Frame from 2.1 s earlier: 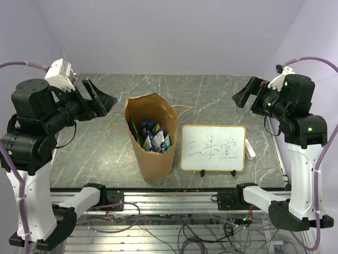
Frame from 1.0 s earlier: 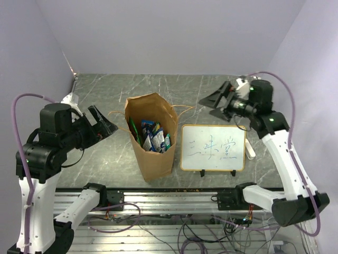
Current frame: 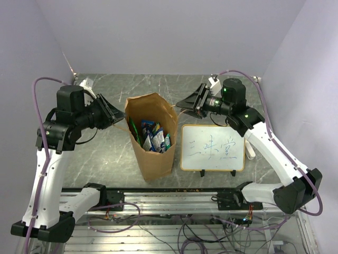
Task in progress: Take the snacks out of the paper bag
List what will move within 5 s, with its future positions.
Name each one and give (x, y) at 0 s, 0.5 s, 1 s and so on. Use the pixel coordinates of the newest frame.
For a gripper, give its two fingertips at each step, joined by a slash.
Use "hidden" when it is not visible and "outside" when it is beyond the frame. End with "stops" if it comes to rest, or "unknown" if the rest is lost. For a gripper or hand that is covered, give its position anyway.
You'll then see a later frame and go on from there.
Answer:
brown paper bag: (152, 135) (143, 130) (132, 124) (115, 115) (120, 125) (123, 129) (123, 128) (121, 125) (120, 124) (122, 126) (122, 127)
green Chuba chips bag: (136, 135) (129, 125) (121, 116) (107, 110) (117, 119) (119, 121) (117, 121) (114, 120) (113, 120) (114, 121) (115, 122)
blue and red Burts chips bag: (149, 143) (141, 134) (131, 127) (111, 124) (115, 130) (117, 133) (115, 132) (113, 130) (111, 130) (113, 132) (113, 134)
blue sea salt and vinegar chips bag: (158, 142) (150, 135) (139, 130) (117, 130) (120, 139) (122, 142) (120, 141) (117, 139) (116, 137) (118, 140) (119, 141)
robot's left gripper: (122, 117)/(125, 115) (122, 110)/(122, 109) (100, 89)/(101, 89) (103, 77)/(103, 77) (119, 93)/(119, 93) (121, 97)/(121, 97) (121, 97)/(121, 97) (118, 92)/(119, 92) (119, 96)/(119, 96) stops
robot's right gripper: (177, 105)/(180, 109) (172, 104)/(172, 104) (147, 105)/(147, 105) (128, 127)/(128, 127) (138, 141)/(138, 141) (151, 143)/(156, 140) (158, 131)/(167, 123) (137, 124)/(141, 108) (135, 124)/(134, 108) (131, 124)/(125, 112) (126, 123)/(120, 112)

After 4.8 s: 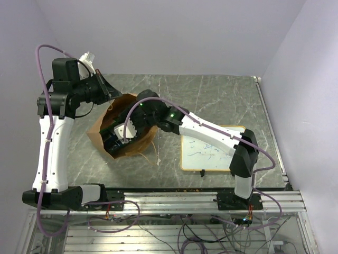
brown paper bag: (122, 128) (121, 126) (123, 131) (124, 134) (121, 141) (120, 140) (120, 138) (120, 135) (119, 132) stops
green Chuba chips bag: (115, 122) (114, 122) hidden hidden (117, 128) (116, 132) (120, 135) (124, 123) (132, 80) (164, 55) (167, 70)
blue and red Burts chips bag: (113, 134) (112, 133) (115, 139) (117, 142) (117, 153) (116, 157) (113, 153) (111, 148) (111, 138) (111, 135) (112, 135)
blue sea salt and vinegar chips bag: (119, 142) (117, 140) (120, 144) (122, 147) (119, 158) (122, 160) (120, 158) (117, 154) (116, 148) stops
robot's left gripper: (121, 94)/(121, 94) (123, 96)/(123, 96) (124, 100)/(124, 100) (124, 100)/(124, 100) (120, 97)/(120, 97) (121, 95)/(121, 95) (122, 92)/(122, 92) (122, 92)/(122, 92) (122, 95)/(123, 94) (121, 98)/(121, 98) (120, 98)/(121, 98)
robot's right gripper: (127, 124)/(121, 113) (124, 122)/(118, 112) (119, 127)/(115, 122) (118, 123)/(118, 123) (123, 118)/(123, 118) (123, 123)/(123, 123) (125, 121)/(125, 121) (129, 98)/(129, 98) (136, 38)/(136, 38) (182, 21)/(182, 21) (178, 54)/(178, 54)

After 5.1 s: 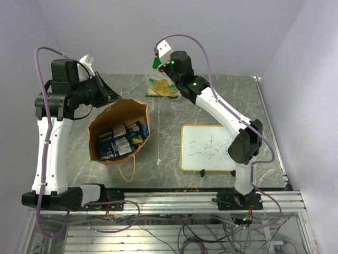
brown paper bag: (119, 132) (119, 129) (119, 130) (120, 132) (119, 131) (119, 133) (120, 141) (122, 146) stops
green Chuba chips bag: (164, 78) (166, 84) (192, 86) (203, 88) stops
blue and red Burts chips bag: (112, 135) (112, 134) (112, 135) (112, 135) (112, 134) (113, 135) (115, 138) (116, 140) (116, 142) (117, 148) (117, 149)
blue sea salt and vinegar chips bag: (116, 148) (116, 147) (116, 147) (117, 148) (116, 146) (117, 148) (118, 153) (119, 156) stops
robot's left gripper: (120, 97)/(120, 97) (119, 94)/(119, 94) (120, 93)/(121, 93) (121, 99)/(121, 99) (128, 104)/(128, 104) (128, 105)/(128, 105) (126, 107)/(126, 107) stops
robot's right gripper: (173, 65)/(173, 65) (177, 73)/(177, 73) (214, 80)/(214, 80) (224, 87)/(234, 88) (189, 87)/(201, 87) (158, 114)/(165, 103) (126, 151)/(124, 133) (127, 165)/(121, 151) (123, 158)/(118, 147) (122, 149)/(117, 139) (122, 147)/(117, 137)

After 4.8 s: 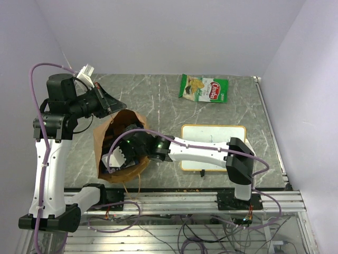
brown paper bag: (121, 147) (121, 146) (121, 146) (120, 139) (119, 134) (120, 136) (122, 142) (122, 138) (119, 130) (121, 135) (122, 140)
blue and red Burts chips bag: (117, 149) (117, 149) (117, 149) (119, 147) (133, 128) (157, 93) (181, 72) (204, 78) (213, 79) (203, 86) (200, 86)
blue sea salt and vinegar chips bag: (120, 159) (120, 158) (120, 158) (118, 154) (116, 148) (117, 147) (119, 152) (118, 148) (116, 143) (118, 145) (120, 147)
robot's left gripper: (125, 105)/(125, 105) (124, 104)/(125, 104) (123, 104)/(123, 103) (121, 98)/(121, 98) (121, 99)/(121, 99) (120, 104)/(120, 104) (119, 107)/(119, 107) (120, 105)/(120, 105) (121, 104)/(121, 103) (121, 105)/(122, 105) (122, 106)/(122, 106)
robot's right gripper: (121, 148)/(116, 138) (120, 145)/(117, 140) (119, 140)/(119, 140) (126, 136)/(126, 136) (136, 110)/(136, 110) (169, 54)/(169, 54) (191, 61)/(191, 61) (212, 68)/(212, 68) (225, 75)/(225, 75) (194, 91)/(194, 91) (187, 85)/(190, 85)

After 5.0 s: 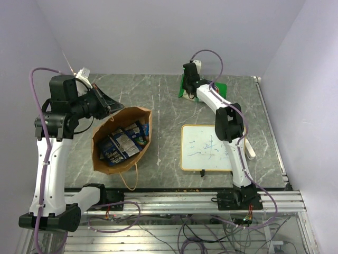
brown paper bag: (122, 140) (122, 140) (122, 145) (122, 149) (122, 148) (122, 149) (122, 150) (121, 148) (122, 147) (122, 145) (122, 143)
blue sea salt and vinegar chips bag: (120, 148) (120, 148) (121, 151) (123, 155) (121, 153) (121, 154) (121, 154) (121, 154) (123, 154) (126, 155) (143, 129)
robot's left gripper: (122, 106)/(122, 106) (128, 104)/(128, 103) (130, 109)/(130, 109) (129, 108)/(129, 108) (129, 106)/(129, 106) (128, 107)/(128, 107) (128, 106)/(128, 106) stops
robot's right gripper: (186, 84)/(190, 85) (185, 85)/(193, 86) (160, 103)/(169, 96) (140, 143)/(139, 125) (127, 174)/(120, 163) (128, 172)/(122, 164) (126, 170)/(119, 162) (123, 162)/(118, 155) (120, 155)/(120, 155) (123, 149)/(123, 149) (138, 122)/(138, 122)

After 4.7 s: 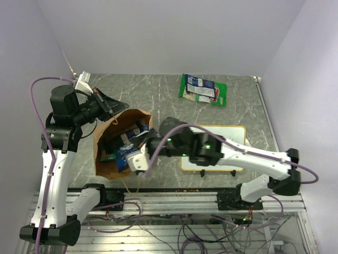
brown paper bag: (122, 144) (122, 142) (122, 142) (123, 146) (122, 145) (121, 141) (121, 140) (122, 142) (121, 139) (122, 142) (123, 151)
blue sea salt and vinegar chips bag: (128, 155) (157, 104) (186, 64) (208, 73) (219, 79) (215, 87) (206, 88) (203, 87) stops
robot's left gripper: (127, 105)/(127, 104) (126, 104)/(126, 104) (125, 108)/(125, 108) (123, 108)/(123, 108) (123, 108)/(123, 108) (124, 104)/(124, 103) (122, 103)/(122, 103) (122, 107)/(123, 107) (129, 109)/(129, 109) (130, 117)/(130, 117) (128, 115)/(128, 115)
robot's right gripper: (130, 140)/(130, 140) (148, 94)/(148, 94) (202, 51)/(202, 51) (220, 59)/(220, 59) (230, 73)/(230, 73) (221, 79)/(221, 79) (199, 78)/(200, 78) (186, 74)/(198, 78) (176, 92)/(190, 92) (166, 120)/(179, 114) (148, 131)/(158, 119)

